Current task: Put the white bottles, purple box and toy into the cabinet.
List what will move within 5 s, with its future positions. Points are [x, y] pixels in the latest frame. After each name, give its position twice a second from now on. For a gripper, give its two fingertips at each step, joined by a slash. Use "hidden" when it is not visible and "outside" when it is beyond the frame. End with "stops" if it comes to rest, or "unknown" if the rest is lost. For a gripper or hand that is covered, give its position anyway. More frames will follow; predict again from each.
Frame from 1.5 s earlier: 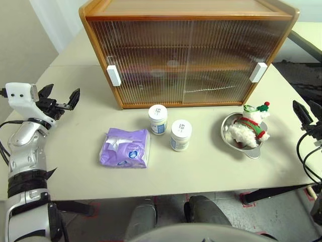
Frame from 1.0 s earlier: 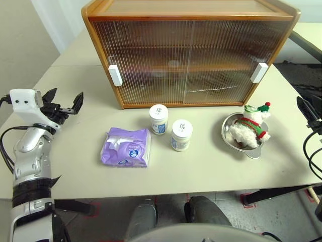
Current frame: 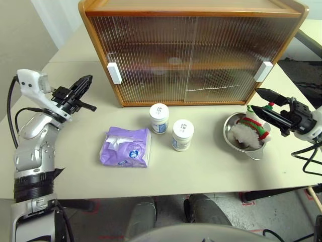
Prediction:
ribbed glass sliding door: [149, 58] [149, 58] [150, 58] [152, 58] [162, 58] [176, 57] [196, 57] [212, 57] [213, 56] [215, 56] [216, 57]
left gripper: [91, 75]/[93, 76] [98, 73]/[100, 75] [106, 72]/[108, 73] [113, 69]/[114, 71] [122, 67]/[124, 69] [137, 66]/[138, 68] [156, 62]/[158, 64] [173, 58]/[174, 60] [173, 58]/[174, 60] [127, 77]/[137, 91] [109, 109]/[117, 119]
right gripper: [255, 89]/[251, 106] [252, 90]/[249, 108] [250, 90]/[248, 111] [247, 90]/[246, 111] [246, 89]/[245, 111] [243, 88]/[241, 108] [241, 88]/[238, 108] [242, 88]/[238, 108] [241, 87]/[238, 108] [234, 91]/[233, 113] [228, 96]/[229, 119]

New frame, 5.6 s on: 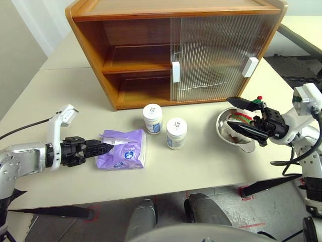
ribbed glass sliding door: [214, 57] [214, 57] [214, 57] [217, 58] [219, 59] [222, 59] stops
purple tissue pack: [122, 149] [122, 145] [120, 131] [121, 104] [124, 61] [124, 47] [130, 49] [138, 49] [144, 52] stops
white bottle with blue label: [153, 119] [153, 119] [153, 119] [156, 118] [157, 118] stops
left gripper: [114, 146]/[112, 149] [110, 141]/[109, 143] [106, 117]/[106, 119] [101, 94]/[101, 96] [99, 54]/[100, 56] [99, 45]/[101, 47] [108, 46]/[110, 48] [116, 45]/[118, 47] [131, 47]/[132, 54] [139, 61]/[140, 64] [140, 71]/[142, 72]
right gripper: [226, 99]/[227, 122] [226, 99]/[227, 122] [226, 99]/[226, 123] [225, 99]/[226, 123] [225, 99]/[226, 123] [226, 96]/[226, 119] [231, 84]/[224, 104] [229, 87]/[222, 107] [226, 88]/[221, 110] [225, 89]/[220, 111] [225, 91]/[220, 113]

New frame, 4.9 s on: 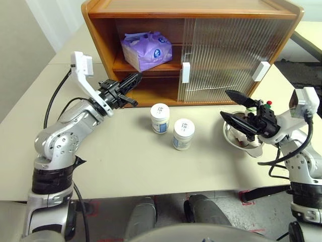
purple tissue pack: [146, 51] [141, 49] [140, 46] [136, 47] [137, 47] [136, 47] [136, 49] [137, 49] [138, 49] [140, 49] [143, 48]
white bottle with blue label: [159, 118] [157, 119] [158, 118] [156, 119] [156, 119] [155, 119] [156, 119] [156, 119] [156, 119] [153, 112] [144, 89]
left gripper: [140, 73]/[142, 75] [140, 60]/[141, 62] [138, 57]/[139, 58] [142, 62]/[143, 63] [130, 92]/[138, 103] [135, 116]/[146, 133] [146, 122]/[157, 138] [150, 119]/[162, 133] [152, 117]/[164, 129] [149, 113]/[162, 121] [138, 91]/[153, 96]
right gripper: [225, 91]/[220, 112] [225, 94]/[219, 115] [225, 94]/[220, 115] [225, 94]/[219, 115] [226, 93]/[220, 113] [226, 92]/[220, 113] [225, 96]/[221, 118] [223, 104]/[223, 129] [219, 106]/[219, 132] [217, 104]/[217, 130] [214, 105]/[215, 131]

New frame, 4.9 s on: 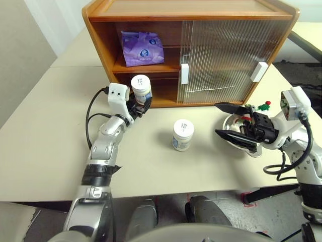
white bottle with blue label: [142, 90] [150, 86] [151, 86] [152, 86] [152, 86] [153, 85] [154, 85] [154, 85] [156, 84] [160, 84] [164, 83]
left gripper: [137, 92]/[152, 97] [144, 89]/[159, 93] [145, 88]/[159, 92] [145, 87]/[159, 91] [139, 88]/[158, 93] [133, 91]/[147, 94] [136, 89]/[141, 90] [139, 87]/[141, 88] [143, 85]/[145, 86] [150, 84]/[152, 85] [155, 84]/[157, 85]

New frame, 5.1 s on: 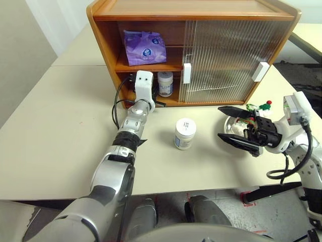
white bottle with blue label: [165, 83] [170, 83] [173, 83] [171, 83] [173, 83] [173, 83] [174, 83] stops
white bottle with blue label: [185, 134] [184, 134] [183, 134] [182, 134] [183, 135] [183, 135] [183, 135] [184, 134] [184, 133] [155, 105] [154, 89]
left gripper: [156, 84]/[158, 85] [161, 83]/[163, 84] [164, 83]/[166, 84] [158, 97]/[164, 102] [160, 113]/[171, 129] [168, 128]/[175, 147] [176, 130]/[183, 151] [181, 130]/[188, 150] [182, 130]/[189, 146] [151, 106]/[165, 114] [149, 93]/[164, 98]

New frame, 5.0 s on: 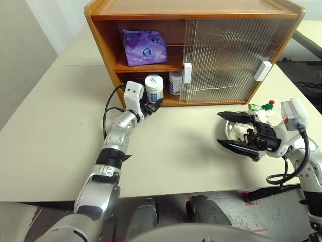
ribbed glass sliding door: [224, 59] [224, 59] [224, 59] [222, 58] [223, 58] [225, 58] [226, 58] [221, 57] [218, 58] [202, 59] [189, 60]
purple tissue pack: [144, 48] [144, 48] [143, 48] [142, 48] [141, 48] [145, 47] [146, 47] [141, 48] [139, 48] [136, 49] [134, 49]
white bottle with blue label: [176, 82] [176, 82] [174, 82] [173, 82] [173, 82] [176, 82] [177, 82] [173, 82] [171, 82] [168, 83] [167, 83]
white bottle with blue label: [154, 89] [154, 86] [153, 84] [152, 83] [152, 83] [155, 83] [155, 83] [152, 83] [150, 84] hidden hidden
left gripper: [149, 93]/[164, 98] [148, 90]/[162, 94] [146, 87]/[162, 91] [142, 88]/[162, 92] [147, 97]/[165, 102] [193, 89]/[197, 91] [210, 76]/[211, 78] [198, 72]/[199, 74] [190, 66]/[192, 68] [178, 65]/[180, 67] [169, 65]/[171, 67]
right gripper: [217, 114]/[217, 140] [217, 113]/[216, 139] [217, 112]/[216, 138] [217, 112]/[216, 138] [217, 111]/[216, 138] [214, 111]/[213, 137] [214, 111]/[213, 137] [214, 111]/[213, 137] stops

